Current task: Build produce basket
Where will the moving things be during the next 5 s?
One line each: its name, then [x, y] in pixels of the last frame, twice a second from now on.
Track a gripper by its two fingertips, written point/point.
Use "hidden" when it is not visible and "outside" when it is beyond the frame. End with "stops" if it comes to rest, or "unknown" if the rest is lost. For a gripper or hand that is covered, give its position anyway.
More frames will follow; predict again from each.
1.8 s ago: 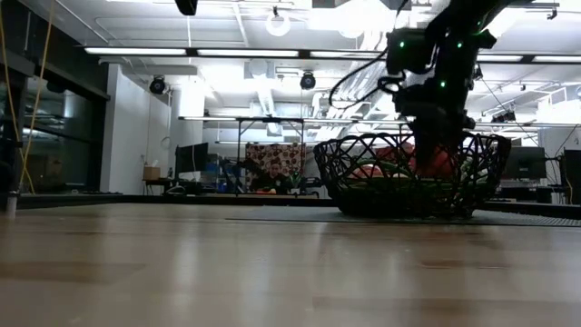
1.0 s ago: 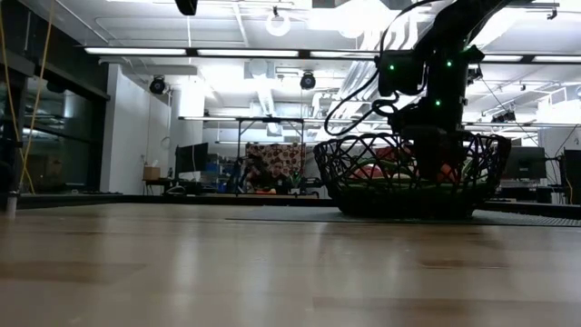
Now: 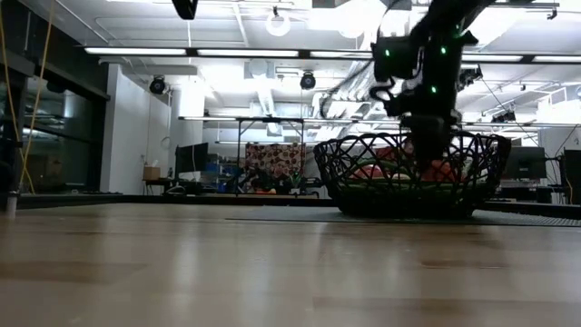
robot's left gripper: outside outside outside outside outside outside outside outside [209, 13]/outside [36, 71]/[67, 46] outside
robot's right gripper: [422, 173]/[436, 164] [402, 96]/[420, 104] [386, 10]/[384, 52] outside/[372, 9] outside outside outside outside outside outside outside

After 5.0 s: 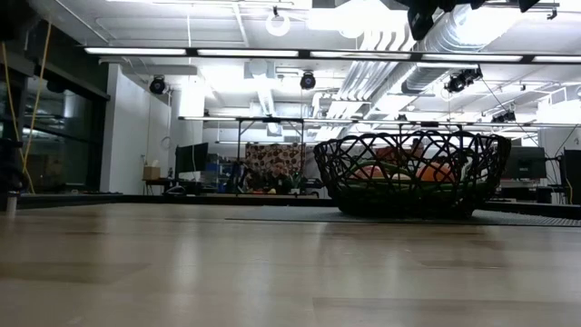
robot's left gripper: outside outside outside outside outside outside outside outside outside [117, 56]/[129, 36] outside

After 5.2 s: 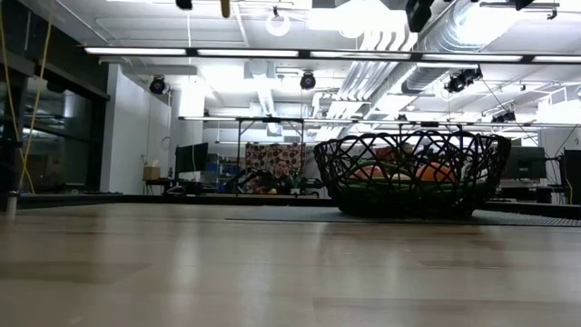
yellow banana: [224, 0] [225, 0] [226, 0] [233, 1] [245, 2] [259, 5] [270, 8] [269, 10] [268, 14] stops
robot's left gripper: outside outside outside outside outside outside outside outside outside [279, 1]/outside [279, 7]/outside
robot's right gripper: outside outside outside outside outside/[344, 2] outside/[307, 3] outside outside/[273, 2] outside outside outside

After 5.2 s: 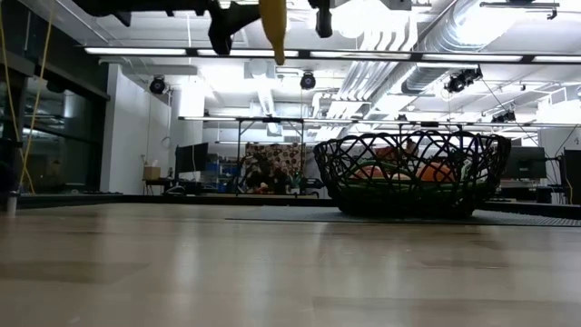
yellow banana: [273, 16] [369, 47] [412, 95] [421, 132] [419, 149] [417, 162] [416, 167] stops
robot's left gripper: [276, 9]/outside outside outside outside outside outside outside outside outside outside outside
robot's right gripper: outside [340, 10]/[343, 23] [382, 80]/[386, 86] [393, 127]/[395, 129] [396, 150]/[399, 151] [396, 148]/[397, 151] [396, 147]/[398, 152] [417, 92]/[418, 105] outside/[379, 12] outside/[379, 5] outside/[378, 3]

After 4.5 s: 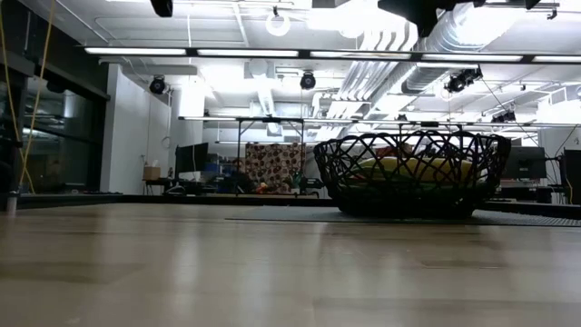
long flat red item: hidden hidden hidden hidden hidden hidden hidden hidden hidden [191, 19] [227, 10]
robot's left gripper: outside outside [211, 8]/outside [69, 62]/outside outside outside outside outside outside [187, 50]/[183, 42] [256, 2]/outside
robot's right gripper: outside/[379, 5] outside/[378, 3] outside/[378, 3] outside/[378, 4] outside/[379, 10] outside/[379, 13] outside/[379, 14] outside/[379, 16] outside/[379, 16] outside/[379, 16] outside/[359, 12]

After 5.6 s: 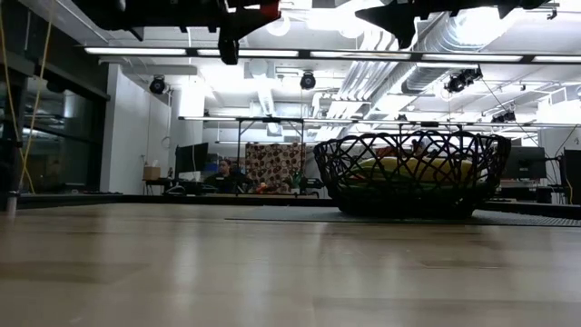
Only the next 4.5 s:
long flat red item: [271, 0] [299, 3] [315, 3] [318, 3] [323, 2] [361, 11] [417, 28] [425, 33] [424, 65] [425, 130]
robot's left gripper: [281, 13]/[281, 0] [300, 22]/[301, 9] [326, 29]/[328, 16] [325, 27]/[327, 14] [325, 29]/[327, 13] [293, 27]/outside [227, 3]/outside [219, 6]/outside stops
robot's right gripper: outside/[355, 14] outside/[330, 10] outside outside outside outside/[340, 4] [404, 30]/[403, 34] [406, 33]/[406, 37] [396, 59]/[397, 62] [417, 150]/[419, 150]

